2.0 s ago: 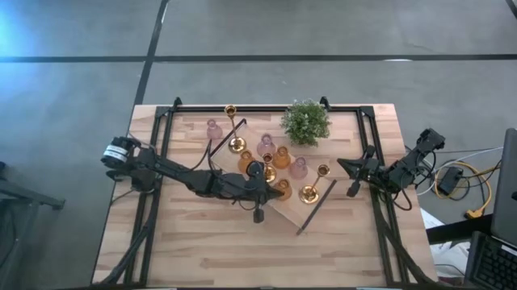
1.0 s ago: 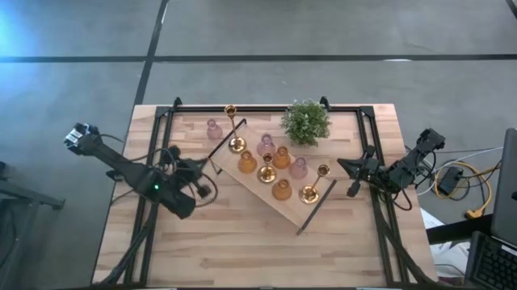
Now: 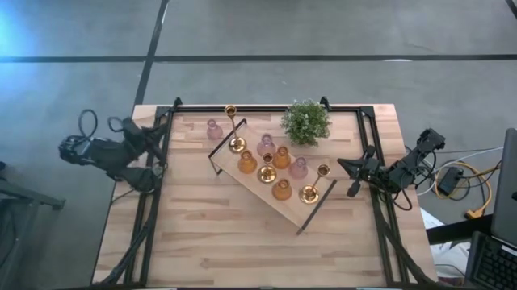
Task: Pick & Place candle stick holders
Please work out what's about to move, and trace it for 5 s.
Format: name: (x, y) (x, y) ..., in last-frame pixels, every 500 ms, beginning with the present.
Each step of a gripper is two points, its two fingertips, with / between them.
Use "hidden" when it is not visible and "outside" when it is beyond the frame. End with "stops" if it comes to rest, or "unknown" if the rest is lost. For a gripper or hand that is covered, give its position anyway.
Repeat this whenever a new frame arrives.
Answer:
robot's left gripper: (172, 128)/(172, 128) (166, 124)/(166, 124) (193, 127)/(193, 127) (194, 100)/(194, 100) (195, 98)/(195, 98) (199, 122)/(199, 122) (203, 129)/(203, 130) (201, 126)/(205, 132) (205, 122)/(212, 130) (211, 118)/(219, 125) (215, 116)/(220, 119)

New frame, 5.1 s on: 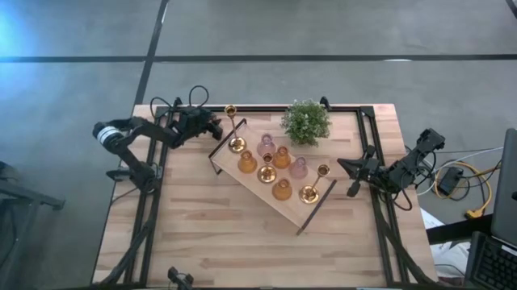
pink glass candle holder: (214, 130) (210, 129) (200, 124) (191, 125) (182, 129) (183, 148) (204, 172) (226, 185) (236, 185) (245, 185) (252, 184)
robot's left gripper: (215, 116)/(220, 119) (212, 118)/(217, 120) (203, 113)/(207, 116) (192, 113)/(197, 116) (182, 111)/(186, 115) (193, 135)/(193, 141) (217, 167)/(216, 174) (239, 175)/(239, 182) (253, 178)/(253, 185) (258, 178)/(259, 185) (260, 178)/(262, 185)

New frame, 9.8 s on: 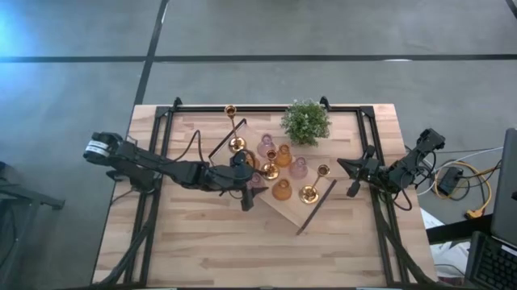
robot's left gripper: (265, 173)/(268, 186) (264, 173)/(267, 187) (263, 174)/(266, 187) (258, 173)/(261, 187) (253, 174)/(256, 188) (243, 173)/(245, 187) (235, 183)/(235, 192) (241, 190)/(241, 190) (245, 190)/(245, 190) stops

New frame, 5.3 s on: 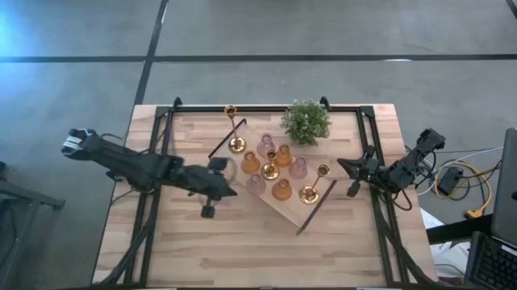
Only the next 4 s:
robot's left gripper: (238, 194)/(238, 194) (216, 185)/(216, 185) (208, 181)/(208, 181) (207, 177)/(207, 177) stops

